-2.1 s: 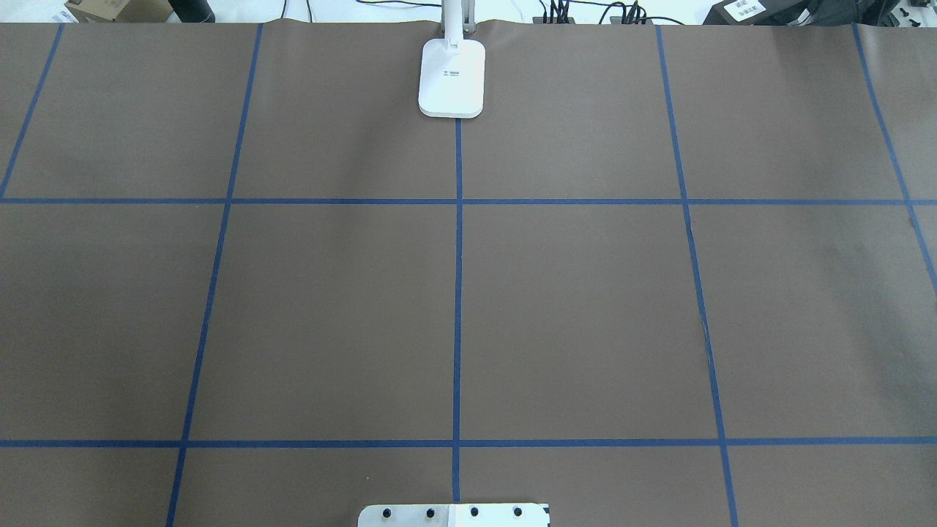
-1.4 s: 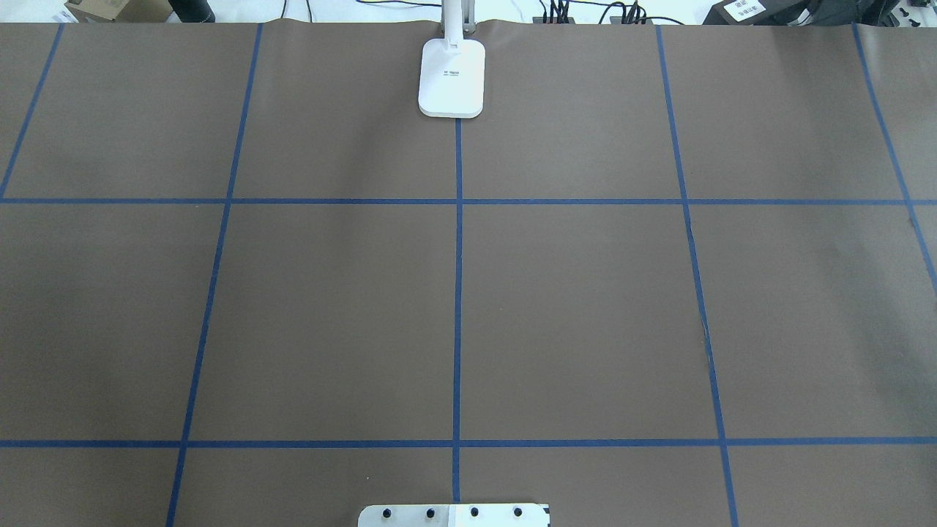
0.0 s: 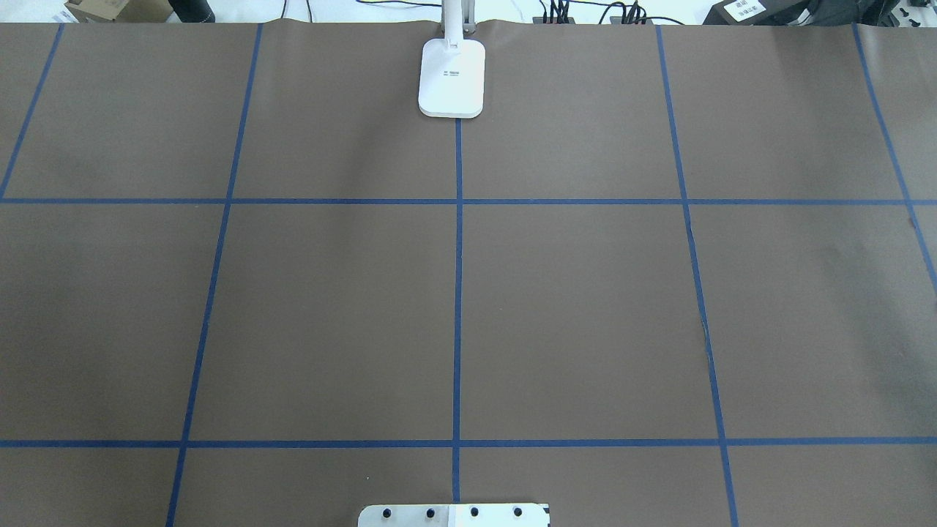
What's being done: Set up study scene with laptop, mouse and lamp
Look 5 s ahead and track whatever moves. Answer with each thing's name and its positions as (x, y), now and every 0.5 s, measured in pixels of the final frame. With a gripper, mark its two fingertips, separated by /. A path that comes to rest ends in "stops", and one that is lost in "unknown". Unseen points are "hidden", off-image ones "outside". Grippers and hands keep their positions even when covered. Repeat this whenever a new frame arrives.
open gray laptop: hidden hidden hidden hidden hidden hidden (15, 234) (78, 204) (158, 210) (237, 217) (289, 225)
robot's left gripper: outside outside outside outside outside outside outside outside (88, 120)/(90, 117) (192, 131)/(193, 128) (264, 115)/(265, 112)

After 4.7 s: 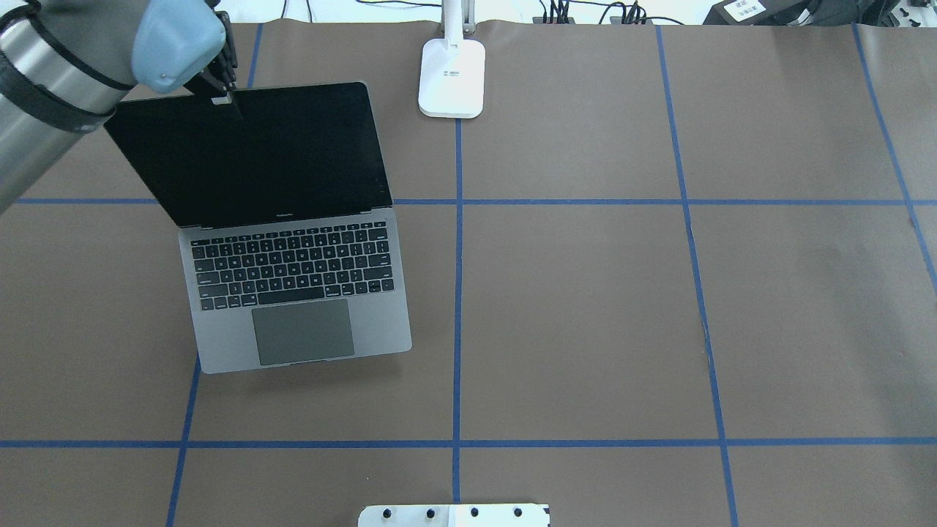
open gray laptop: (272, 220) (301, 229) (309, 249) (311, 250) (311, 246) stops
robot's left gripper: (234, 121)/(234, 119) (280, 127)/(280, 124) (293, 152)/(294, 149) (297, 151)/(298, 149) (294, 149)/(295, 147) (296, 143)/(297, 141) (292, 147)/(293, 145) (295, 147)/(296, 145) (299, 149)/(300, 145) (291, 159)/(301, 126) (273, 127)/(286, 86)

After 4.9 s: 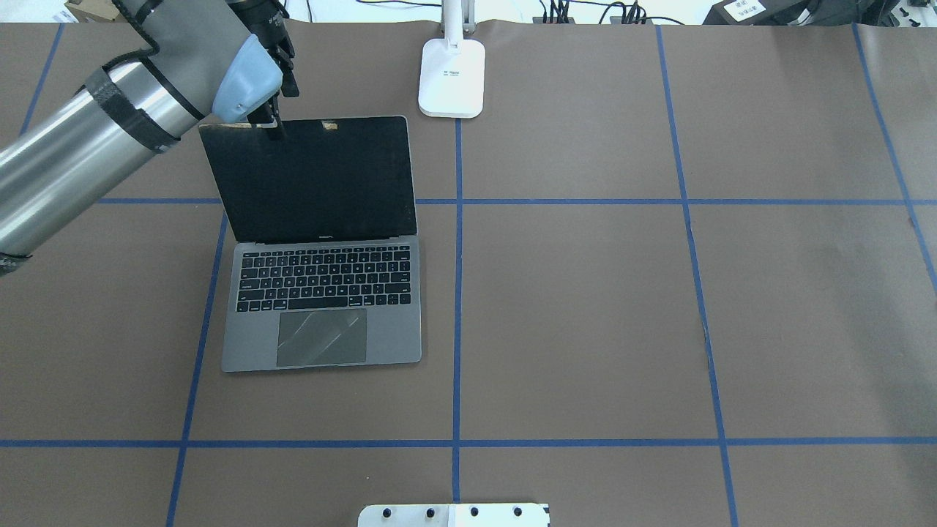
robot's left gripper: (282, 141)/(295, 102) (228, 115)/(247, 66) (161, 122)/(196, 65) (131, 119)/(178, 62) (136, 113)/(187, 57) (157, 128)/(211, 76) (163, 129)/(217, 78) (171, 132)/(225, 80) (180, 139)/(235, 88) (184, 140)/(238, 90) (188, 145)/(243, 95)

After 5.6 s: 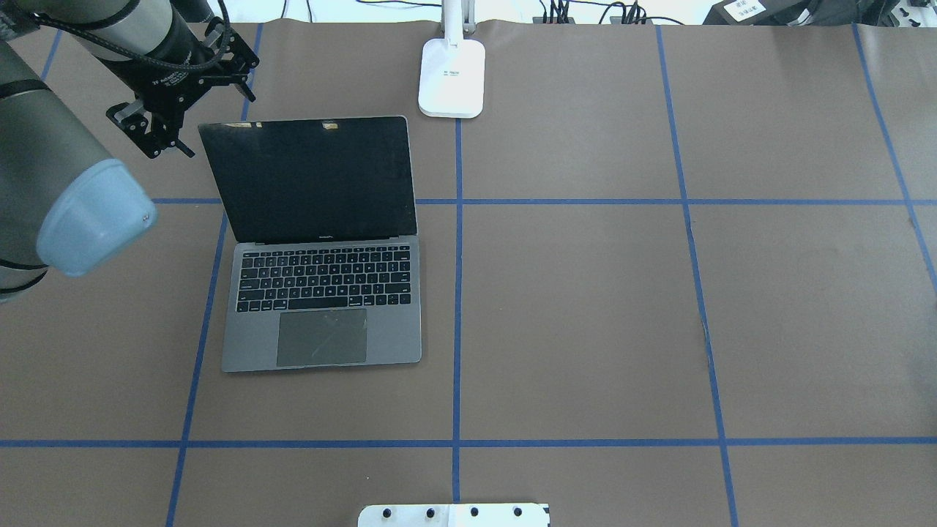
robot's left gripper: (192, 149)/(248, 100) (197, 154)/(253, 105) (200, 157)/(256, 109) (203, 160)/(259, 113) (206, 163)/(262, 116) (206, 164)/(261, 116) (207, 165)/(262, 117) (206, 164)/(261, 116) (203, 165)/(258, 117) (159, 181)/(226, 140) (95, 213)/(174, 188)

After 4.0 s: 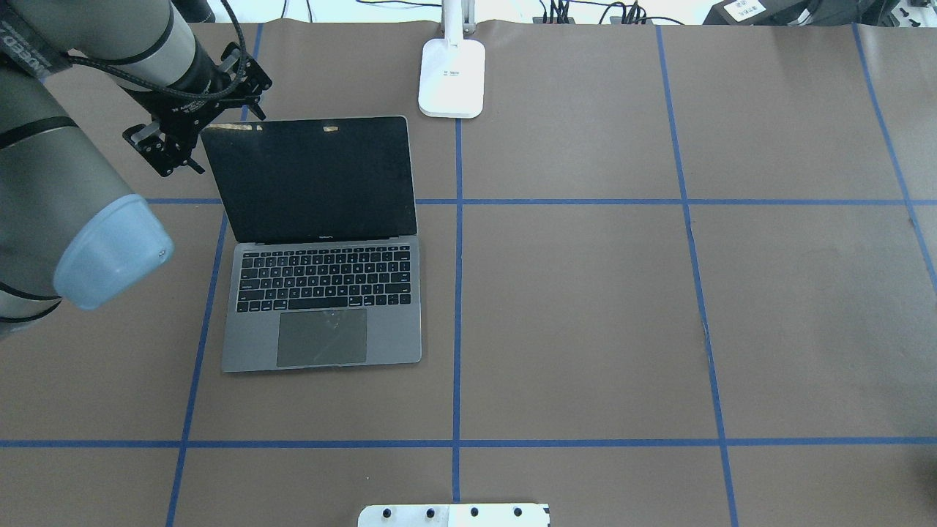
black mouse pad: hidden hidden (899, 353) (838, 351) (715, 346) (634, 346) (606, 357) (587, 358) (568, 350) (547, 333) (526, 315)
robot's left gripper: (202, 165)/(258, 118) (156, 183)/(223, 142) (92, 214)/(171, 190) (35, 234)/(119, 227) outside/(80, 232) outside/(39, 223) outside/(23, 216) outside/(19, 214) outside/(15, 214) stops
robot's right gripper: outside outside outside (875, 314)/(876, 314) (740, 300)/(741, 300) (640, 298)/(640, 298) (607, 310)/(607, 310) (586, 322)/(586, 322) (551, 307)/(552, 307) (523, 289)/(524, 289) (504, 274)/(505, 274)

